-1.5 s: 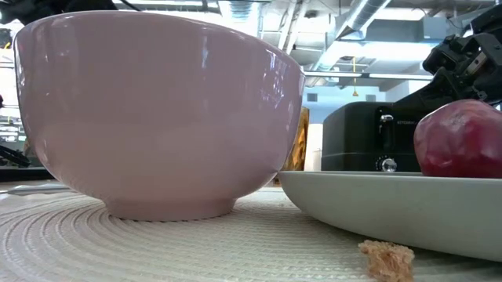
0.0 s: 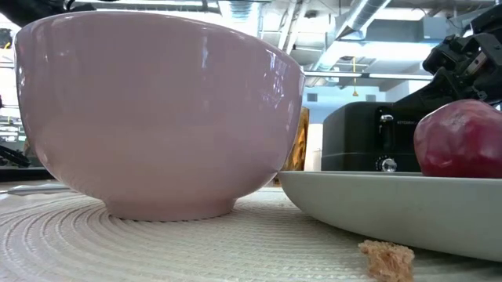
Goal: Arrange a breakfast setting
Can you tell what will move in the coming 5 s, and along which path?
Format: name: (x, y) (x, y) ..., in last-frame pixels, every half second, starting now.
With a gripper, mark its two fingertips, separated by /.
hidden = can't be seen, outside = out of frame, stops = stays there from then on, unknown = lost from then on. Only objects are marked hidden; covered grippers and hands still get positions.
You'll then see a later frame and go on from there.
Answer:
robot's left gripper: (122, 77)/(139, 64) (123, 70)/(136, 53) (111, 66)/(125, 52) (88, 61)/(98, 48) (90, 39)/(79, 9) (105, 30)/outside (132, 30)/outside (144, 72)/(132, 48) (148, 78)/(134, 55) (148, 80)/(134, 58) (148, 82)/(135, 55)
robot's right gripper: (392, 106)/(392, 107) (392, 106)/(392, 107) (392, 105)/(392, 106) (392, 106)/(392, 107) (392, 106)/(392, 107) (392, 106)/(392, 107) (392, 106)/(392, 107) (392, 105)/(392, 106) (392, 105)/(392, 106) (392, 106)/(392, 107) (395, 95)/(394, 96)

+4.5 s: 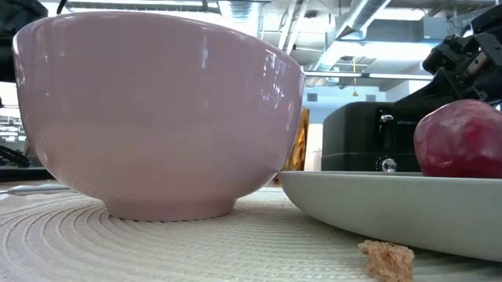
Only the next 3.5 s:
robot's right gripper: (392, 106)/(392, 107) (395, 95)/(394, 96) (401, 64)/(400, 66) (405, 68)/(404, 69) stops

